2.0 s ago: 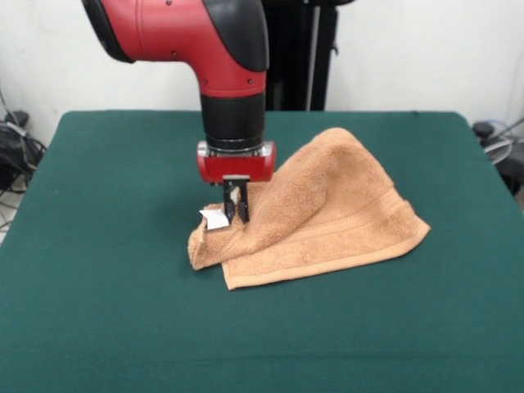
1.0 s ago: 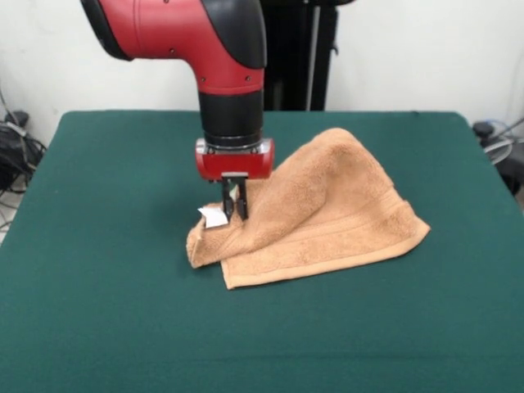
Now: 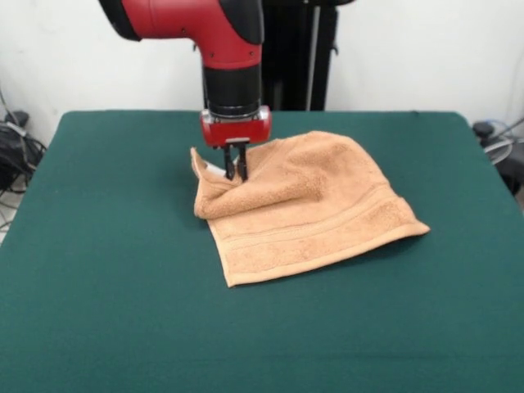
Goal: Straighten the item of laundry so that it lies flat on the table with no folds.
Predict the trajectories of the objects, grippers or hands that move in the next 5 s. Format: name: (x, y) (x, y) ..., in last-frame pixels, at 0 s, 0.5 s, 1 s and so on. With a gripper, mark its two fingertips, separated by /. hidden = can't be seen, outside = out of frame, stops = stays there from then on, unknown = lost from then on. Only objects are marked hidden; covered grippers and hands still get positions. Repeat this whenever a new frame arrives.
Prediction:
gripper: (241, 180)/(241, 180) (240, 178)/(240, 178) (235, 174)/(235, 174) (235, 174)/(235, 174) (235, 174)/(235, 174) (236, 174)/(236, 174) (235, 172)/(235, 172) (236, 172)/(236, 172) (236, 172)/(236, 172) (236, 172)/(236, 172) (234, 165)/(234, 165)

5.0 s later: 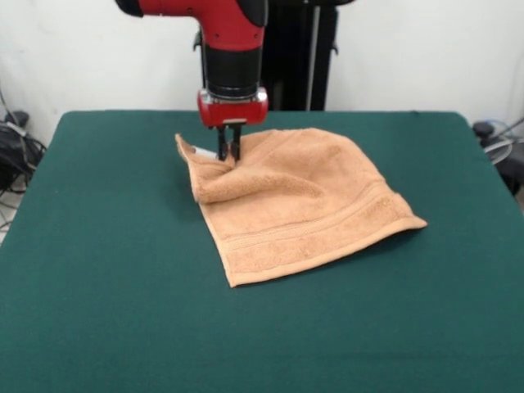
orange towel: (297, 197) (287, 193) (285, 191) (285, 190) (289, 187) (277, 178) (252, 156) (250, 152) (252, 156) (251, 153) (248, 151)
gripper: (234, 163)/(234, 163) (219, 143)/(219, 143) (222, 144)/(222, 144) (223, 140)/(223, 140) (238, 134)/(238, 134) (228, 117)/(228, 117) (208, 78)/(208, 78) (206, 70)/(206, 70) (215, 78)/(215, 78) (219, 84)/(219, 84) (221, 84)/(215, 84)

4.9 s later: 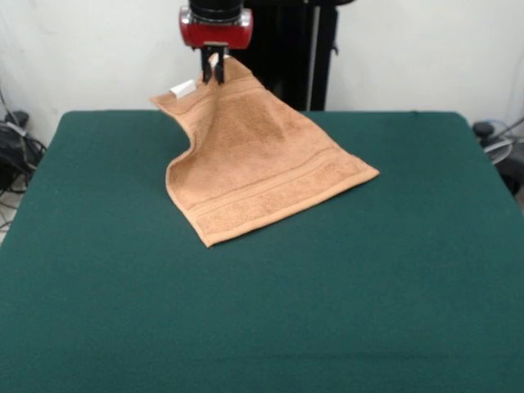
orange towel: (251, 152) (242, 150) (242, 154) (242, 154) (242, 154) (242, 154) (241, 156) stops
gripper: (218, 84)/(217, 84) (232, 85)/(207, 85) (238, 88)/(212, 88) (247, 112)/(221, 114) (264, 169)/(238, 172) (275, 188)/(248, 192) (280, 218)/(253, 221) (279, 221)/(252, 224) (274, 224)/(259, 226) (266, 227)/(266, 227) (266, 227)/(266, 227)

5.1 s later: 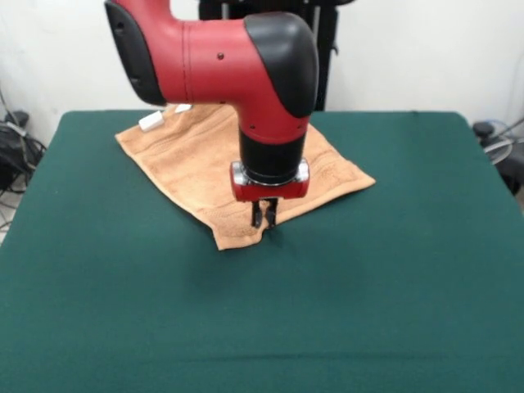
orange towel: (241, 160) (241, 160) (241, 160) (241, 160) (239, 167) (229, 185) (225, 192) (227, 196) (232, 217) stops
gripper: (266, 227)/(266, 227) (266, 228)/(266, 228) (266, 227)/(266, 227) (266, 222)/(266, 222) (266, 204)/(265, 204) (247, 206)/(247, 206) (239, 208)/(239, 208) (249, 209)/(225, 210) (252, 213)/(217, 214) (252, 205)/(216, 206) (272, 126)/(236, 126)

